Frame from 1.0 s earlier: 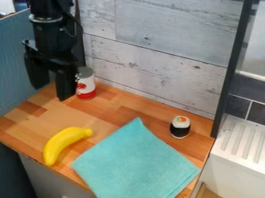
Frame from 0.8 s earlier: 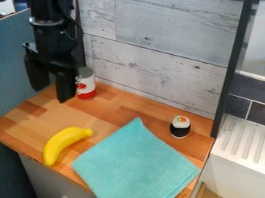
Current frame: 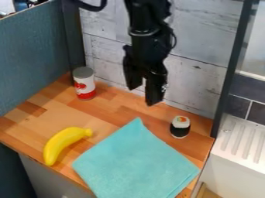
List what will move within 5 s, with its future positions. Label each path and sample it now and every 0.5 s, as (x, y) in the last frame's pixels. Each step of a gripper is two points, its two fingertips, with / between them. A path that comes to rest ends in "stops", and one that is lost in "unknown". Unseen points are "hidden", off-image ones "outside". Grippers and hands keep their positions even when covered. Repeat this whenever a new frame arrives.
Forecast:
sushi roll toy: (180, 127) (180, 127) (180, 127) (181, 128) (181, 128) (150, 119) (97, 103) (51, 94) (28, 110) (18, 124) (19, 128)
black robot gripper: (134, 88)/(153, 104) (161, 94)/(177, 111) (168, 103)/(182, 119) (171, 114)/(184, 131) (170, 122)/(182, 136) (139, 117)/(150, 126) (85, 104)/(98, 112) (38, 97)/(51, 104) (15, 114)/(28, 119) (5, 129)/(18, 134) (3, 132)/(22, 136)

